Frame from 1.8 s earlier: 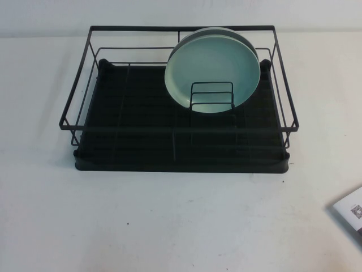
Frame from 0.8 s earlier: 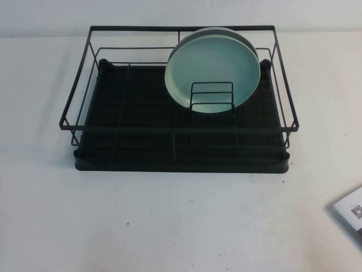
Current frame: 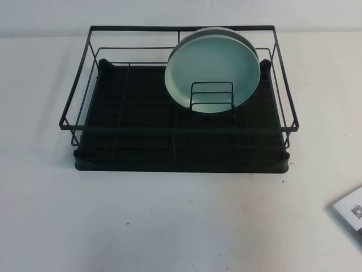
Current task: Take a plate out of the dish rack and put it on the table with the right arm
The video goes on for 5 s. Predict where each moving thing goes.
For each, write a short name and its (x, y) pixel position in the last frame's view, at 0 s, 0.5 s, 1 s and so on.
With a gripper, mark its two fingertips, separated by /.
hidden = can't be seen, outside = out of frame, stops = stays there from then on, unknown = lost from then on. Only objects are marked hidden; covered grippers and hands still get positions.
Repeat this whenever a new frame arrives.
mint green plate: (212, 74) (212, 74) (212, 74) (212, 73) (212, 74) (213, 78) (214, 81) (214, 81) (213, 82) (215, 88) (223, 118)
robot's right gripper: outside (259, 49)/(259, 49) (243, 22)/(244, 19) (220, 53)/(223, 38) (216, 55)/(220, 41) (218, 39)/(223, 23) (227, 42)/(232, 27) (226, 78)/(230, 60) (217, 75)/(223, 53) (222, 64)/(224, 57) (229, 23)/(231, 16)

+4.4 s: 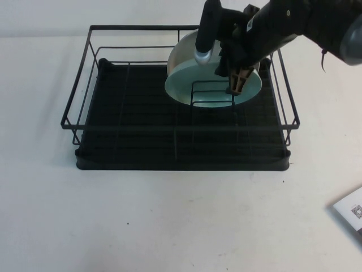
mint green plate: (213, 82) (222, 112) (230, 141) (234, 172) (217, 206) (214, 206) (209, 215) stops
robot's right gripper: (220, 72)/(223, 61) (228, 33)/(230, 26) (266, 25)/(270, 19) (266, 172)/(271, 172) (250, 199)/(254, 200) (246, 200)/(262, 203) (260, 179)/(276, 179) (309, 175)/(309, 175) outside outside outside

